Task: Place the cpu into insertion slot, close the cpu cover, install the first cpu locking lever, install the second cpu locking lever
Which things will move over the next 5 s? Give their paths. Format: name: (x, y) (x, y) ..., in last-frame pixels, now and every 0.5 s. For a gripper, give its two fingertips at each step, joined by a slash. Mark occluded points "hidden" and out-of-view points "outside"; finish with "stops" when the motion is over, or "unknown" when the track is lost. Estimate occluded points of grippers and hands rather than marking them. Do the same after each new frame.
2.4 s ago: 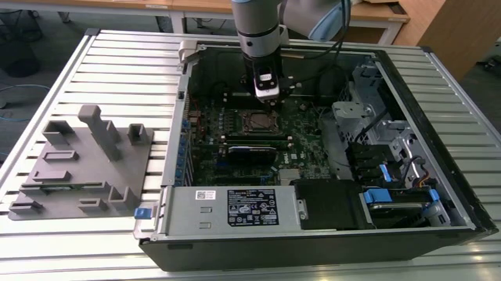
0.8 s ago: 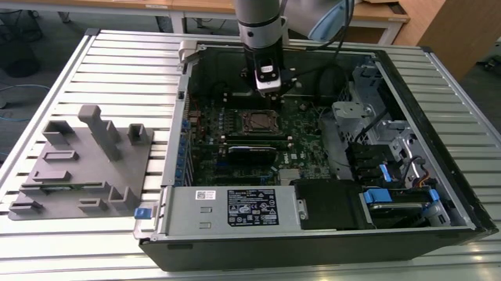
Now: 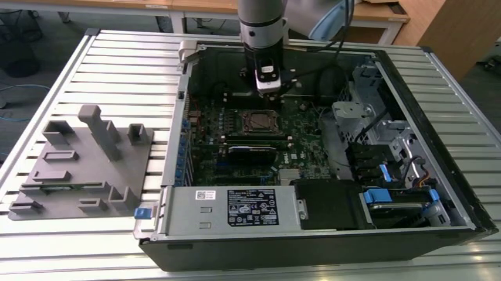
gripper: (270, 110)/(270, 110) (265, 111)/(265, 111) (265, 111)/(265, 111) (265, 111)/(264, 111) (264, 110)/(264, 110) (264, 110)/(264, 110) (263, 109)/(263, 109) (263, 111)/(262, 111) (262, 113)/(262, 113) (262, 115)/(262, 115) (262, 119)/(262, 119)

